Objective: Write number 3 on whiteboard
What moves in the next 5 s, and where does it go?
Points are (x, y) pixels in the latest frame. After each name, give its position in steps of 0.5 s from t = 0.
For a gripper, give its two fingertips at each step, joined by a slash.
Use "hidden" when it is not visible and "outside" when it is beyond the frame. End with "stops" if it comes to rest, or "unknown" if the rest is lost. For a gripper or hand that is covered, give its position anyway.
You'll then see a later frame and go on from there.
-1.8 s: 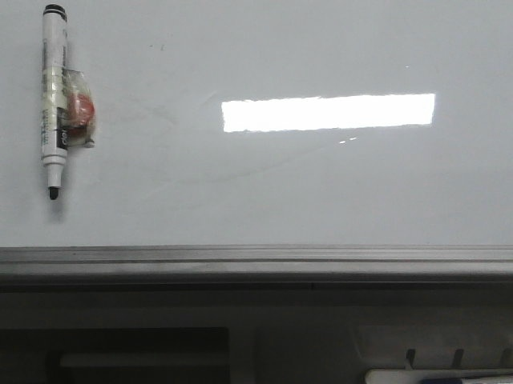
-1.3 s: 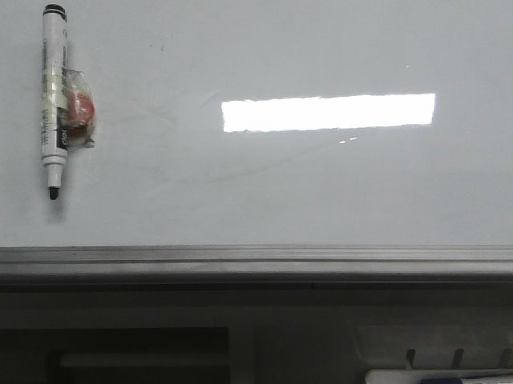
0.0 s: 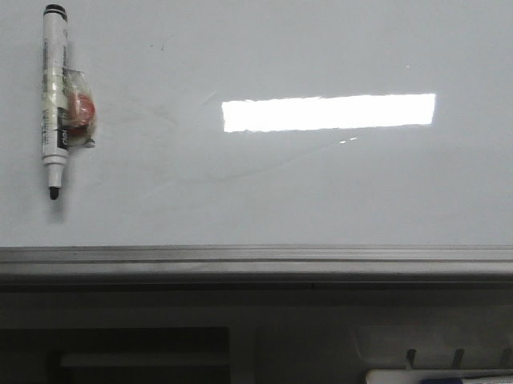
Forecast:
white marker with taped red magnet: (57, 101) (57, 101) (57, 101) (57, 101) (57, 101) (57, 101) (58, 101) (64, 101) (88, 96) (140, 89) (207, 96)
left gripper: outside outside outside outside outside outside outside (89, 150)/(53, 153) (92, 169)/(70, 159) (122, 178)/(102, 152) (164, 204)/(147, 162)

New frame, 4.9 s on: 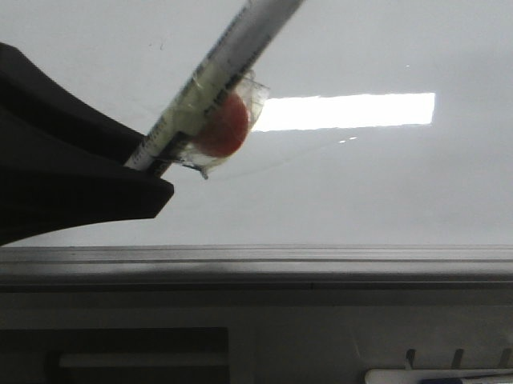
white marker with taped red magnet: (204, 93) (215, 111) (226, 130) (226, 130) (226, 130) (220, 93) (221, 27) (238, 0) (249, 20) (235, 86) (223, 132)
left gripper: (164, 201)/(146, 160) (164, 215)/(149, 172) (163, 229)/(152, 184) (163, 229)/(152, 184) (163, 230)/(152, 185) (87, 119)/(60, 53) outside outside outside outside outside
right gripper: outside outside (335, 108)/(361, 60) (200, 118)/(232, 92) (224, 110)/(248, 108) (219, 65)/(244, 70) outside outside outside (240, 56)/(262, 57) (219, 106)/(243, 106)

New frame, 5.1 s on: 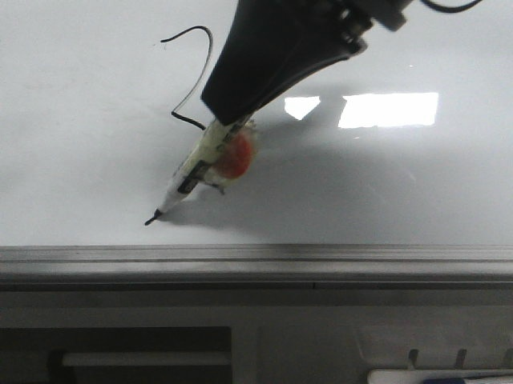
white marker with taped red magnet: (220, 134) (245, 92) (199, 84) (152, 77) (94, 73) (21, 84) (17, 91) (43, 93) (62, 94) stops
left gripper: outside (125, 164)/(95, 89) (128, 157)/(94, 103) (132, 149)/(93, 117) (117, 140)/(78, 130) (54, 132)/(28, 138) (51, 134)/(26, 140) (79, 123)/(42, 134) (98, 95)/(36, 118) (89, 79)/(27, 106) outside
right gripper: (213, 110)/(238, 110) (247, 58)/(269, 58) outside outside outside outside outside outside outside outside outside

